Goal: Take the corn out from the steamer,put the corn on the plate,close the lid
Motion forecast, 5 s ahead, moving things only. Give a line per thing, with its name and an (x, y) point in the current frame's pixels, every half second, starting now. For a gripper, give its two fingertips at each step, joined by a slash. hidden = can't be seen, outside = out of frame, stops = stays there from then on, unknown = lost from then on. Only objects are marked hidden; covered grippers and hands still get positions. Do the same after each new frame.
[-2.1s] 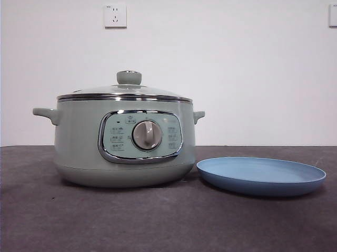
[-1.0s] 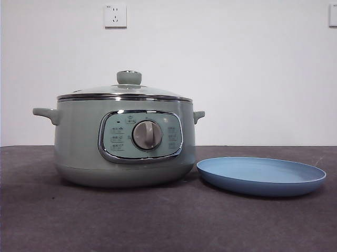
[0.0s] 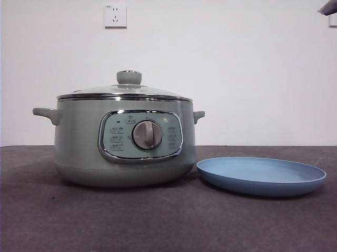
glass steamer lid with knob: (125, 91) (125, 91) (125, 91) (125, 91) (125, 91) (125, 91) (125, 90) (122, 71) (111, 15) hidden hidden
left gripper: outside (60, 23)/(80, 1) (104, 62)/(133, 47) (115, 83)/(146, 76) (118, 85)/(145, 82) (124, 86)/(142, 83) (124, 84)/(142, 81) (123, 78)/(141, 75) outside outside outside
right gripper: (318, 11)/(324, 14) (316, 10)/(322, 13) (316, 10)/(322, 13) (316, 10)/(322, 13) (316, 10)/(322, 13) (316, 10)/(322, 13) (317, 10)/(322, 13) (315, 10)/(321, 13) (292, 5)/(300, 11) (209, 4)/(236, 30) (133, 35)/(175, 69)

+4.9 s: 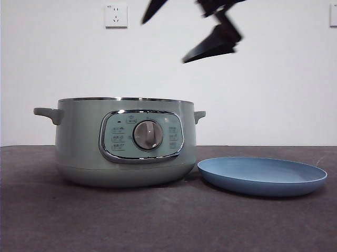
yellow corn cob: hidden hidden hidden hidden hidden (171, 54) (233, 111) (258, 168) stops
right gripper: (142, 24)/(183, 62) (102, 80)/(147, 96) (105, 121)/(146, 131) (108, 134)/(141, 141) (123, 102)/(141, 103) (157, 52)/(176, 49) (217, 111)/(236, 107) (241, 167)/(261, 165) (234, 170)/(275, 175) (244, 66)/(293, 82) outside

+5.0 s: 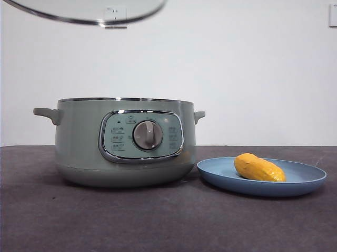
glass steamer lid with knob: (84, 2) (113, 46) (126, 76) (128, 85) (126, 89) stops
left gripper: outside (119, 44)/(139, 41) (126, 64)/(145, 61) (127, 76)/(146, 73) (125, 84)/(144, 81) (125, 84)/(144, 81) (127, 85)/(146, 82) (127, 86)/(146, 83) (125, 86)/(147, 83) (118, 75)/(147, 68) (106, 50)/(137, 37)

